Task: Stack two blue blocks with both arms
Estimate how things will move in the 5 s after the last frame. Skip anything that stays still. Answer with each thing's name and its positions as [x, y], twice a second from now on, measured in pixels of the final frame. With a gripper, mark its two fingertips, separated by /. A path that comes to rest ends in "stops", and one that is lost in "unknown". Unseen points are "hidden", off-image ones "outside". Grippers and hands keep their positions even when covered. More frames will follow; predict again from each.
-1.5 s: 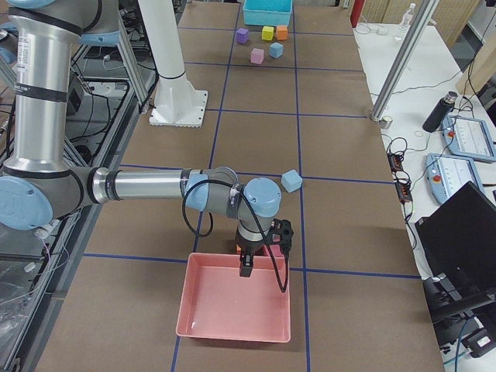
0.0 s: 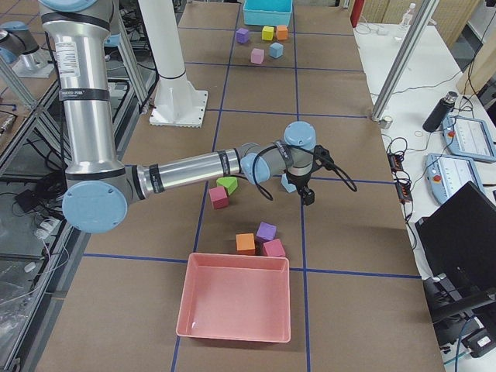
light blue block: [291, 181] [291, 181] [291, 181] [291, 181] [291, 181] [292, 174] [290, 152] [284, 130] [277, 120] [270, 110] [266, 105]
robot's right gripper: [291, 183]/[304, 203] [290, 163]/[301, 180] [286, 168]/[297, 184] [286, 170]/[296, 185] [284, 174]/[295, 188] [286, 174]/[293, 183] [290, 152]/[295, 162] [282, 119]/[281, 129] [270, 102]/[269, 110] [266, 103]/[265, 110] [267, 105]/[267, 112]

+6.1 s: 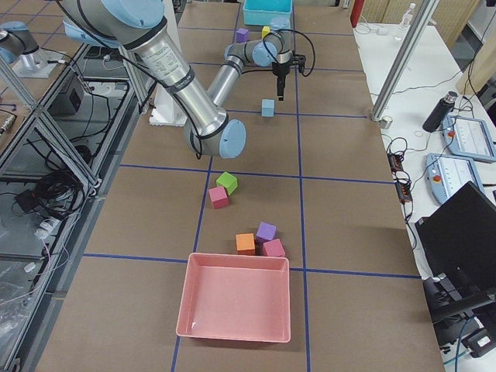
robot's left gripper: outside outside outside outside [294, 14]/[285, 19] [288, 32]/[279, 37] [282, 40]/[274, 45] [281, 45]/[274, 50] [282, 47]/[275, 52] [281, 51]/[275, 55] [284, 53]/[280, 56]
robot's right gripper: [282, 89]/[281, 101] [304, 104]/[306, 118] [315, 142]/[324, 158] [306, 195]/[315, 217] [274, 242]/[280, 268] [263, 250]/[266, 278] [259, 252]/[262, 280] stops

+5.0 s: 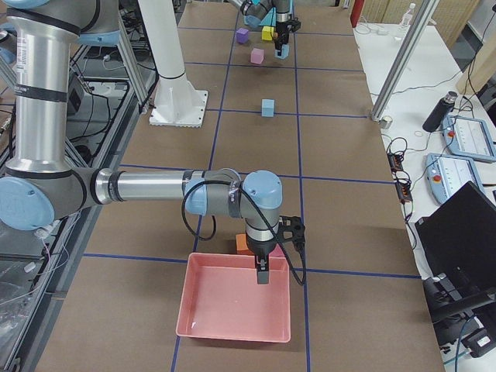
light blue block: [281, 51] [286, 65] [280, 76] [272, 87] [268, 94] [269, 96] stops
robot's left gripper: [285, 53]/[281, 56] [290, 66]/[288, 70] [280, 77]/[279, 83] [270, 90]/[269, 96] [269, 93]/[269, 100] [270, 94]/[270, 101] [272, 97]/[271, 105] [272, 98]/[271, 105] [272, 94]/[271, 105] [278, 82]/[275, 92] [288, 50]/[282, 59]

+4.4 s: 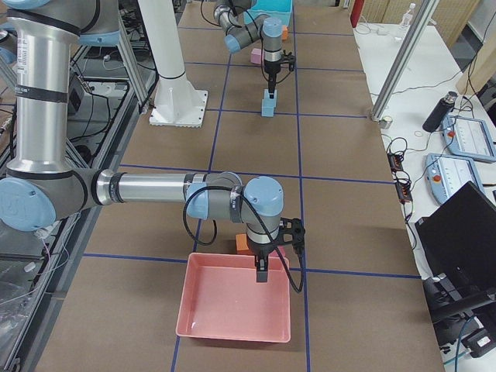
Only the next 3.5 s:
robot's left gripper: [275, 88]/[273, 98] [285, 59]/[280, 68] [295, 30]/[288, 37] [294, 3]/[286, 8] outside outside stops

